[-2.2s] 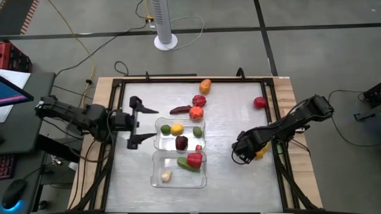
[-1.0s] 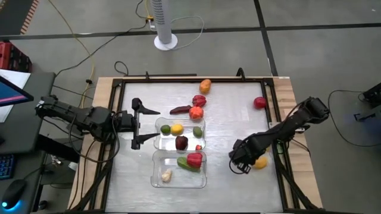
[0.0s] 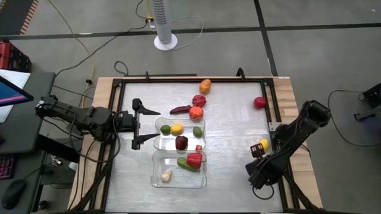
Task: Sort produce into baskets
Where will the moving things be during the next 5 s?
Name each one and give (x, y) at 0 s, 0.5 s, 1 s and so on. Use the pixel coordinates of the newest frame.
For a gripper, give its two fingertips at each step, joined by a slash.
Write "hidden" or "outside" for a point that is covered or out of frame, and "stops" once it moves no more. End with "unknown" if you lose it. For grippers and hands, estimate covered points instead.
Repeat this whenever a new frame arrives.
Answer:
orange mango: hidden (260, 162) hidden hidden hidden hidden (194, 140) stops
robot's left gripper: (160, 114)/(160, 133) (161, 115)/(161, 133) (155, 117)/(154, 136) (153, 114)/(152, 134) stops
robot's right gripper: (263, 170)/(257, 156) (264, 168)/(258, 156) (251, 170)/(247, 160) (215, 171)/(216, 159) (202, 167)/(202, 156) (194, 145)/(195, 134) (208, 135)/(212, 120) (248, 145)/(256, 133) (266, 149)/(269, 135) (266, 153)/(263, 140) (264, 146)/(261, 138)

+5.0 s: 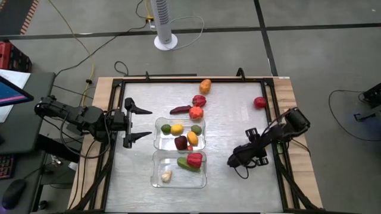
yellow lemon: hidden hidden hidden (242, 141) (242, 141) hidden (215, 133) (196, 136) (196, 140) (196, 144) (196, 144)
robot's left gripper: (152, 113)/(152, 132) (152, 113)/(152, 132) (152, 114)/(152, 132) (153, 114)/(152, 132) (152, 114)/(152, 132) (152, 114)/(152, 132) (152, 112)/(153, 130) (152, 112)/(153, 130) (152, 112)/(153, 130) (152, 112)/(153, 129) (166, 100)/(172, 114)
robot's right gripper: (264, 146)/(261, 138) (239, 141)/(238, 137) (235, 141)/(235, 130) (236, 143)/(244, 130) (236, 145)/(247, 136) (237, 144)/(244, 138) (213, 139)/(218, 130) (196, 142)/(200, 128) (206, 133)/(212, 120) (209, 122)/(214, 112) (208, 104)/(215, 94)

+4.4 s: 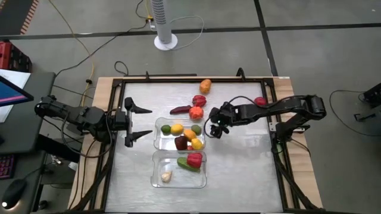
dark red chili pepper: (180, 110) (180, 110) (180, 110) (180, 110) (180, 110) (180, 110) (180, 110) (180, 111) (179, 109) (178, 124) (178, 158)
robot's left gripper: (152, 112)/(153, 130) (161, 97)/(169, 112) (173, 97)/(177, 108) (179, 100)/(183, 110) (179, 100)/(183, 110) (180, 103)/(183, 111) (180, 106)/(182, 113) (181, 109)/(182, 112) (180, 106)/(180, 109) (180, 116)/(180, 120) (181, 156)/(179, 161)
robot's right gripper: (210, 126)/(216, 114) (208, 106)/(214, 97) (212, 98)/(218, 86) (218, 104)/(223, 92) (217, 109)/(221, 97) (216, 111)/(220, 98) (216, 111)/(220, 98) (216, 111)/(220, 99) (216, 111)/(220, 99) (219, 111)/(223, 99) (220, 112)/(224, 99)

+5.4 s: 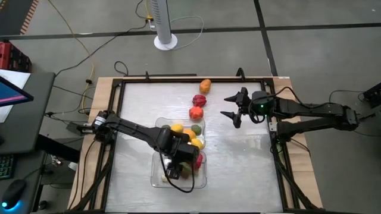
red bell pepper: (199, 101) (199, 101) (199, 101) (199, 101) (199, 101) (201, 101) (203, 103) (197, 131) (192, 161) (193, 178) (195, 179)
robot's left gripper: (184, 155)/(181, 165) (192, 154)/(187, 163) (192, 143)/(189, 151) (178, 108)/(178, 117) (166, 108)/(167, 116) (165, 110)/(166, 119) (165, 110)/(166, 119) (162, 108)/(163, 117) stops
robot's right gripper: (220, 112)/(224, 99) (221, 111)/(226, 99) (215, 105)/(221, 94) (199, 104)/(204, 92) (195, 103)/(198, 90) (196, 109)/(198, 97) (199, 103)/(202, 91) (194, 147)/(191, 132) (190, 168)/(188, 152) (198, 155)/(198, 138) (210, 123)/(216, 109)

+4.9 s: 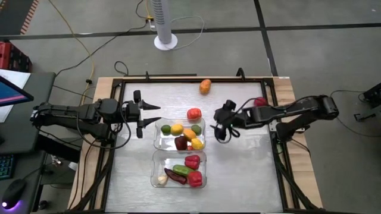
orange-brown potato: (205, 86) (205, 86) (205, 86) (205, 86) (207, 91) (210, 103) (211, 104) hidden hidden hidden (189, 116)
robot's right gripper: (209, 126)/(215, 111) (221, 108)/(230, 97) (210, 98)/(218, 88) (200, 87)/(205, 76) (204, 93)/(206, 84) (205, 103)/(206, 94) (216, 109)/(212, 97) (220, 106)/(210, 96) (218, 107)/(209, 100) (215, 96)/(209, 88) (194, 121)/(191, 110)

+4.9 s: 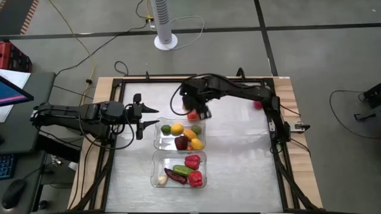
orange-brown potato: (189, 105) (186, 159) (183, 165) (180, 163) (179, 160) stops
orange-red tomato: (194, 114) (194, 114) (194, 114) hidden hidden (194, 114) (194, 113) (193, 112) (192, 111) (192, 153) (194, 164)
robot's left gripper: (159, 112)/(159, 120) (152, 108)/(153, 116) (155, 110)/(155, 118) (157, 112)/(157, 121) (156, 113)/(156, 122) (147, 110)/(148, 119) stops
robot's right gripper: (198, 107)/(195, 97) (193, 164)/(188, 153) (194, 174)/(192, 159) (201, 143)/(201, 128) (193, 112)/(196, 99) (189, 117)/(190, 105) (193, 118)/(194, 106) (194, 114)/(195, 106) (193, 112)/(193, 103) (196, 158)/(193, 148) (194, 168)/(191, 152)

